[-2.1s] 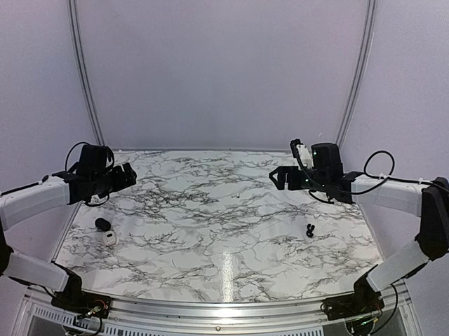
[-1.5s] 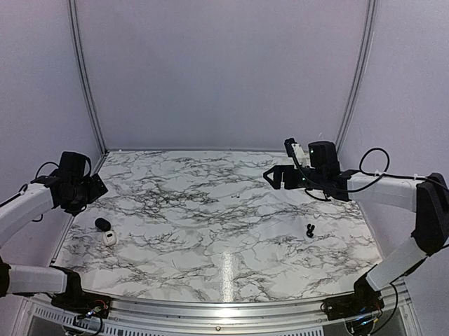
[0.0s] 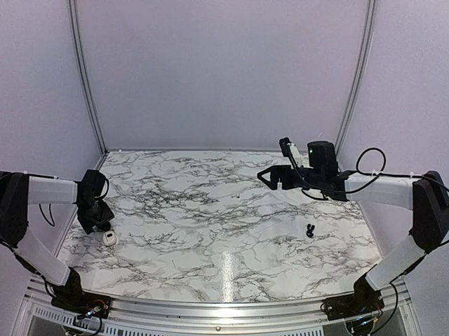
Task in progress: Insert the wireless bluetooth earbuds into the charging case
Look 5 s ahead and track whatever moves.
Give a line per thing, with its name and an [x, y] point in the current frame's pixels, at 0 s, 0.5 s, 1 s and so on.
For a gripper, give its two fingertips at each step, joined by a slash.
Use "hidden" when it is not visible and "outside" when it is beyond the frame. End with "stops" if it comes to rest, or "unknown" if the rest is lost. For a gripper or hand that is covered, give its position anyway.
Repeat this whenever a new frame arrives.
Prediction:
black charging case: [103, 225] [109, 221] [139, 205] [172, 218] [187, 234] [196, 240] [199, 242] [201, 241] [200, 239] [199, 236] [202, 233]
robot's left gripper: [92, 229]/[107, 220] [100, 223]/[110, 217] [140, 200]/[150, 196] [171, 216]/[180, 213] [186, 237]/[195, 233] [195, 241]/[205, 236] [197, 244]/[208, 239] [199, 242]/[210, 237] [197, 240]/[208, 236] [194, 237]/[206, 234] [194, 234]/[209, 231]
robot's right gripper: [258, 176]/[275, 174] [258, 177]/[275, 174] [255, 190]/[271, 178] [222, 245]/[227, 216] [213, 260]/[212, 240] [204, 263]/[200, 247] [203, 255]/[199, 241] [202, 254]/[197, 241] [204, 247]/[201, 237] [203, 246]/[199, 234] [202, 239]/[201, 233]

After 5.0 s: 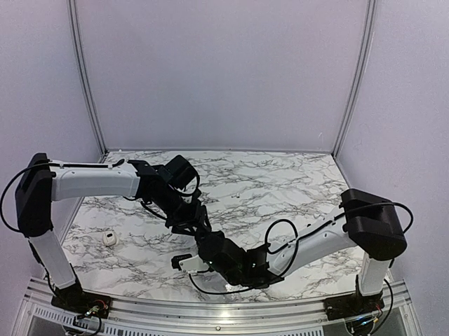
black charging case: [202, 233] [210, 219] [226, 178] [228, 178] [220, 192] [219, 196] stops
robot's left gripper: [194, 234]/[210, 230] [172, 203]/[197, 192] [137, 149]/[158, 146] [182, 174]/[190, 192] [209, 190]/[213, 208] [213, 193]/[216, 207] [213, 197]/[215, 205] [212, 196]/[214, 205] [213, 196]/[215, 205] [211, 190]/[216, 205] [202, 177]/[208, 188]
robot's right gripper: [203, 238]/[201, 232] [210, 223]/[210, 216] [234, 173]/[239, 164] [232, 180]/[233, 172] [226, 194]/[226, 186] [224, 196]/[223, 189] [225, 203]/[223, 186] [225, 202]/[224, 193] [225, 201]/[224, 194] [226, 204]/[224, 197] [226, 207]/[224, 199]

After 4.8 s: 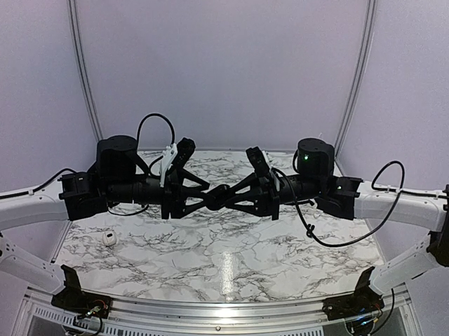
black charging case: [219, 197] [218, 195] [224, 173] [218, 180] [215, 184] [215, 185] [215, 185] [214, 185] [223, 163] [225, 155] [222, 154]
robot's left gripper: [207, 185]/[212, 198] [196, 174]/[202, 186] [180, 163]/[187, 183] [201, 163]/[208, 187] [203, 166]/[211, 188] [201, 164]/[210, 184] [197, 159]/[206, 178] [187, 150]/[199, 166] [169, 147]/[181, 164] [183, 157]/[191, 181] [194, 158]/[199, 181]
robot's right gripper: [225, 204]/[224, 197] [227, 202]/[226, 195] [231, 178]/[230, 171] [223, 185]/[222, 178] [221, 190]/[220, 183] [220, 192]/[219, 185] [220, 193]/[219, 186] [222, 193]/[221, 186] [231, 171]/[230, 165] [232, 163]/[231, 157] [231, 161]/[230, 154]

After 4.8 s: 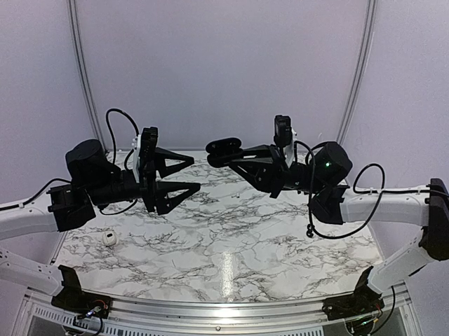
black charging case: [224, 153] [217, 156] [215, 155] [214, 154] [213, 154] [216, 152] [217, 153] [217, 153] [216, 153] [211, 161] [209, 173]
robot's left gripper: [192, 160]/[198, 186] [198, 159]/[204, 179] [202, 160]/[206, 176] [204, 159]/[207, 174] [206, 156]/[209, 170] [208, 157]/[210, 168] [208, 156]/[210, 165] [211, 156]/[213, 167] [212, 159]/[213, 166] [202, 158]/[204, 167] [202, 180]/[203, 189]
robot's right gripper: [231, 162]/[229, 156] [224, 166]/[222, 159] [221, 167]/[219, 160] [219, 166]/[218, 158] [219, 166]/[218, 159] [221, 164]/[220, 157] [221, 165]/[220, 158] [222, 165]/[221, 158] [222, 165]/[221, 158] [226, 176]/[224, 158] [220, 183]/[220, 167]

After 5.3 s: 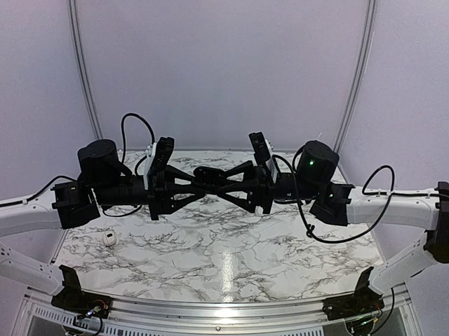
robot's left gripper: [203, 184]/[204, 193] [204, 184]/[205, 193] [204, 180]/[206, 190] [207, 178]/[209, 187] [207, 178]/[209, 188] [207, 177]/[209, 188] [208, 177]/[210, 188] [209, 178]/[210, 185] [208, 182]/[209, 189] [207, 181]/[209, 188] [207, 184]/[209, 192]
robot's right gripper: [218, 191]/[217, 178] [218, 192]/[217, 181] [218, 189]/[217, 183] [220, 189]/[218, 182] [221, 189]/[220, 182] [222, 186]/[221, 179] [222, 187]/[221, 180] [222, 189]/[221, 178] [221, 189]/[221, 173] [224, 181]/[224, 168] [226, 172]/[227, 162]

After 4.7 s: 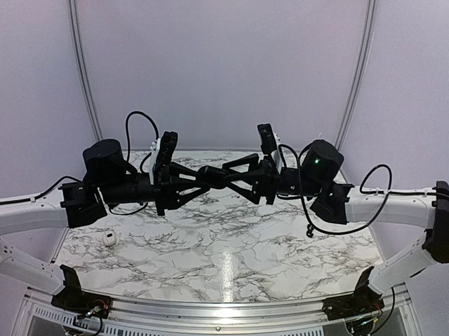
black charging case: [213, 177] [214, 181] [212, 179] [210, 178] [208, 178] [208, 179] [208, 181] [207, 180] [206, 181] [204, 185] [202, 186]
black earbud: [309, 233] [309, 233] [309, 233] [309, 233] [309, 233] [309, 233] [309, 233] [298, 232] [283, 232] [259, 236] [246, 239]
robot's left gripper: [207, 180]/[209, 187] [208, 186]/[209, 194] [206, 184]/[208, 191] [203, 182]/[205, 188] [201, 183]/[204, 189] [201, 184]/[204, 189] [201, 185]/[203, 191] [201, 185]/[203, 191] [200, 184]/[203, 190] [196, 191]/[198, 197] [195, 190]/[197, 196]
robot's right gripper: [225, 178]/[224, 166] [227, 170]/[227, 160] [233, 170]/[233, 156] [279, 158]/[286, 156] [301, 197]/[310, 196] [305, 217]/[315, 218] [306, 225]/[315, 226] [300, 233]/[307, 234] [277, 228]/[281, 228] [245, 238]/[247, 238] [245, 228]/[251, 225]

